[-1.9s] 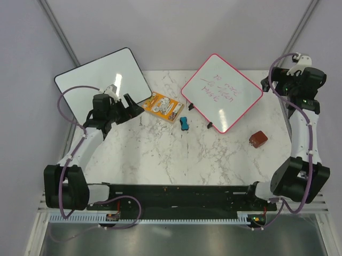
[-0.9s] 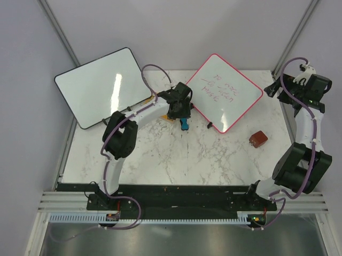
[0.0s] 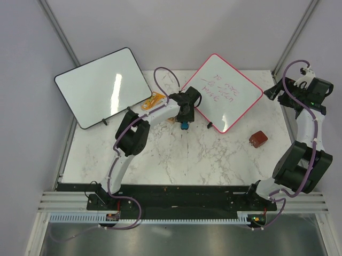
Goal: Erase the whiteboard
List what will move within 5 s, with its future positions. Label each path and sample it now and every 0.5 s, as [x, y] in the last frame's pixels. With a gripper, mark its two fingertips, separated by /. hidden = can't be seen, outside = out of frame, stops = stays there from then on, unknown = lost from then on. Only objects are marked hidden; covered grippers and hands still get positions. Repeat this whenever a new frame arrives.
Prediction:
blue eraser: [184, 123] [184, 123] [183, 120] [182, 120] [183, 118] [184, 116] [188, 107] [197, 97] [200, 96] [203, 95] [211, 96]
robot's left gripper: [182, 122]/[190, 121] [185, 122]/[185, 122] [184, 119]/[184, 119] [182, 118]/[182, 118] [185, 114]/[186, 114] [186, 114]/[186, 114] [190, 105]/[190, 105] [199, 93]/[199, 94] [201, 91]/[202, 91] [203, 88]/[203, 88] [208, 91]/[208, 91]
robot's right gripper: [267, 92]/[280, 97] [267, 93]/[280, 99] [262, 94]/[272, 97] [257, 96]/[266, 99] [242, 96]/[250, 97] [244, 95]/[249, 96] [244, 98]/[245, 98] [247, 101]/[247, 101] stops

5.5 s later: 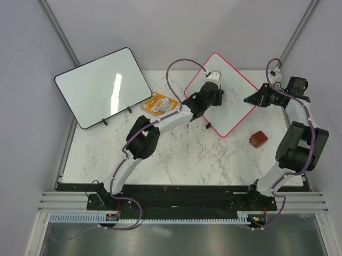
blue eraser: [219, 98] [219, 94] [205, 86] [213, 87] [229, 95] [218, 87] [216, 85] [239, 101] [234, 98] [220, 95] [229, 100]
robot's left gripper: [221, 96]/[221, 96] [218, 94]/[219, 94] [204, 84]/[204, 84] [209, 84]/[209, 84] [234, 95]/[234, 95] [223, 88]/[223, 88] [211, 81]/[212, 81] [241, 103]/[241, 103] [233, 97]/[234, 97] [218, 93]/[218, 93] [234, 102]/[234, 102]

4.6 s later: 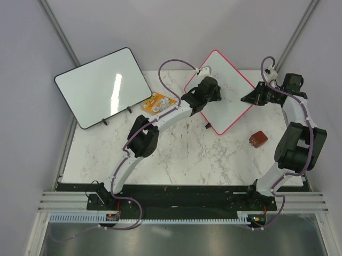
blue eraser: [218, 94] [230, 101] [227, 91] [224, 82] [235, 84] [232, 86] [217, 88] [233, 108] [227, 118] [203, 97] [218, 96]
robot's left gripper: [219, 93]/[219, 93] [234, 101]/[234, 101] [226, 88]/[227, 88] [226, 81]/[226, 81] [237, 85]/[238, 85] [231, 84]/[231, 84] [215, 85]/[216, 85] [237, 112]/[237, 112] [227, 118]/[227, 118] [199, 95]/[200, 95] [220, 95]/[220, 95]

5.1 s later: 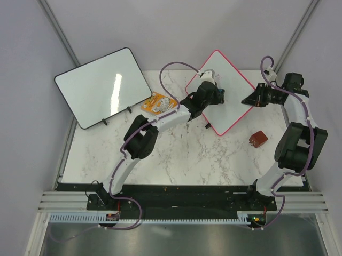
blue eraser: [221, 96] [215, 93] [214, 96] [220, 102] [212, 101] [216, 103] [227, 106] [229, 105] [212, 106] [204, 103] [198, 80]
robot's left gripper: [222, 96]/[223, 96] [216, 92]/[216, 92] [211, 95]/[211, 95] [223, 103]/[224, 103] [210, 100]/[210, 99] [216, 103]/[216, 102] [229, 106]/[229, 106] [228, 103]/[228, 103] [209, 105]/[209, 105] [204, 102]/[204, 102] [199, 78]/[199, 78]

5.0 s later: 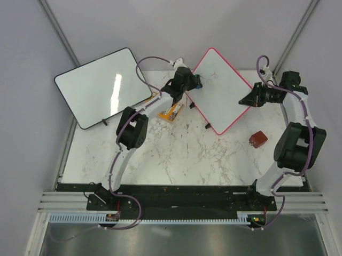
blue eraser: [197, 82] [201, 76] [201, 79] [196, 85] [216, 78] [201, 82] [199, 88] [205, 93] [194, 92] [198, 85] [211, 72]
robot's left gripper: [198, 80]/[198, 80] [217, 71]/[217, 71] [216, 73]/[216, 73] [197, 84]/[197, 84] [217, 78]/[217, 78] [204, 79]/[204, 79] [198, 87]/[198, 87] [208, 94]/[208, 94] [193, 90]/[193, 90] [200, 84]/[200, 84] [213, 70]/[213, 70]

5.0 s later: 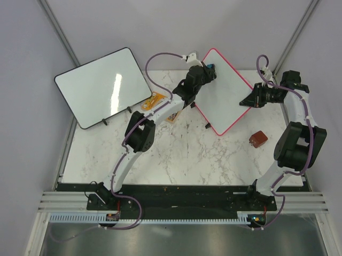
blue eraser: [211, 71] [204, 82] [196, 85] [199, 75] [201, 66] [209, 69] [216, 66] [208, 72] [213, 72] [226, 84] [239, 95]
robot's left gripper: [213, 70]/[213, 70] [205, 82]/[205, 82] [197, 84]/[197, 84] [200, 72]/[200, 72] [201, 67]/[201, 67] [208, 74]/[208, 74] [219, 64]/[219, 64] [208, 71]/[208, 71] [216, 72]/[216, 72] [233, 84]/[233, 84] [248, 96]/[248, 96]

